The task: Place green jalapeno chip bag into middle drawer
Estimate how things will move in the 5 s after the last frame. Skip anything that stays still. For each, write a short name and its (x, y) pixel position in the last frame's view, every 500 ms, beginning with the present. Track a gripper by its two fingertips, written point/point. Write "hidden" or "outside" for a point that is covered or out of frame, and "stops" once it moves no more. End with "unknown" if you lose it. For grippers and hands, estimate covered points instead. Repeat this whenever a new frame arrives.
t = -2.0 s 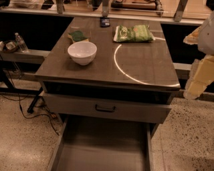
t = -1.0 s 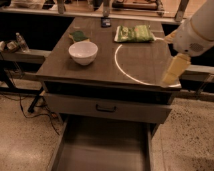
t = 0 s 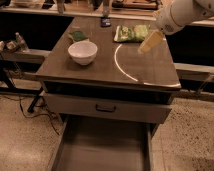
green jalapeno chip bag: (134, 34) (134, 34) (134, 34) (134, 34) (134, 34) (132, 33) (130, 33) (133, 33) (140, 34) (142, 37) (145, 44)
robot gripper: (140, 52)/(153, 14) (138, 51)/(154, 14) (135, 45)/(154, 15) (136, 43)/(153, 19) (133, 43)/(149, 23) (133, 40)/(143, 28) (135, 36)/(138, 32) (138, 32)/(141, 29) (147, 31)/(149, 27) (149, 33)/(151, 29) (153, 39)/(156, 35)

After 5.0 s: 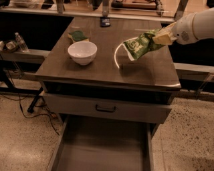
green jalapeno chip bag: (145, 44) (162, 63) (171, 77) (175, 90) (174, 120) (167, 144) (158, 152) (144, 151) (130, 150) (123, 151) (116, 153)
robot gripper: (153, 39)/(156, 35) (174, 57)/(176, 52) (184, 70)/(186, 64) (191, 82)/(192, 75) (193, 112)/(194, 105) (187, 137)/(187, 130) (175, 147)/(175, 140) (161, 149)/(161, 141) (144, 147)/(145, 140) (134, 147)/(136, 141) (127, 150)/(128, 144)

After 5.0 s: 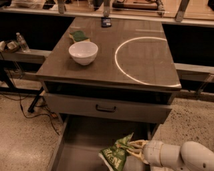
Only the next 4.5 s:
green jalapeno chip bag: (116, 153) (114, 154) (113, 155) (111, 154) (109, 154) (111, 155) (116, 161) stops
robot gripper: (127, 150)/(128, 144) (123, 150)/(125, 145) (122, 151)/(124, 145) (119, 150)/(121, 145) (118, 151)/(120, 145) (117, 154)/(121, 144) (114, 161)/(123, 139) (126, 165)/(141, 131) (148, 165)/(166, 126) (166, 163)/(185, 123)

